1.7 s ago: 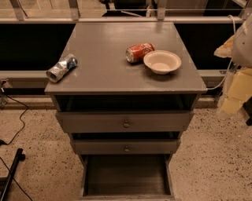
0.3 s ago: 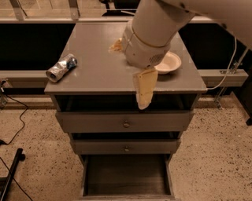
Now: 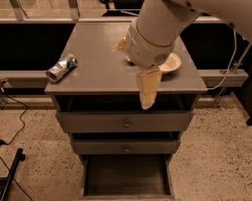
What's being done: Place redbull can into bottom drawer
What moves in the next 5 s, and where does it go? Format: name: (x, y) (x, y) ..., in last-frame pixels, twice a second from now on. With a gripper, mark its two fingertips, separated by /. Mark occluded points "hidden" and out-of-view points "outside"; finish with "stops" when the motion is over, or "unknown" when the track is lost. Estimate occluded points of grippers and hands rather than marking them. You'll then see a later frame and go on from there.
silver and blue Red Bull can: (62, 68) (62, 68) (62, 68) (62, 68) (62, 68) (62, 68) (62, 68) (64, 69) (71, 73) (87, 72) (103, 72)
robot gripper with yellow fingers: (113, 49)/(146, 109) (98, 49)/(140, 98) (83, 51)/(129, 87) (68, 54)/(116, 78) (57, 57)/(105, 76) (51, 59)/(97, 74) (48, 59)/(93, 73) (54, 64)/(86, 75) (63, 68)/(80, 76) (80, 68)/(94, 78) (97, 68)/(109, 80)

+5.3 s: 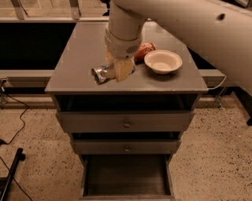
silver and blue Red Bull can: (113, 72) (146, 97) (163, 116) (170, 126) (169, 129) (173, 134) (181, 144) (179, 148) (176, 150) (166, 152) (157, 160)
robot gripper with yellow fingers: (109, 68)/(119, 81) (142, 90)/(149, 108) (163, 109)/(167, 127) (171, 118)/(173, 136) (170, 123)/(171, 139) (174, 128)/(172, 145) (182, 139)/(179, 155) (180, 144)/(175, 159) (177, 144)/(171, 159) (167, 147)/(159, 161) (159, 154)/(152, 168)

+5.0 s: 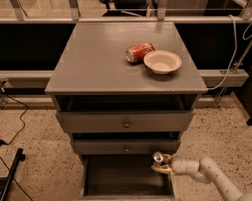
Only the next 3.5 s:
silver and blue Red Bull can: (157, 160) (155, 166) (151, 167) (150, 170) (150, 171) (149, 171) (148, 172) (150, 181)
robot gripper with yellow fingers: (159, 154)/(152, 168) (157, 160)/(150, 174) (153, 162)/(148, 175) (152, 165)/(147, 178) (151, 167)/(146, 180) (151, 167)/(146, 180) (150, 168)/(145, 181) (149, 159)/(150, 194)

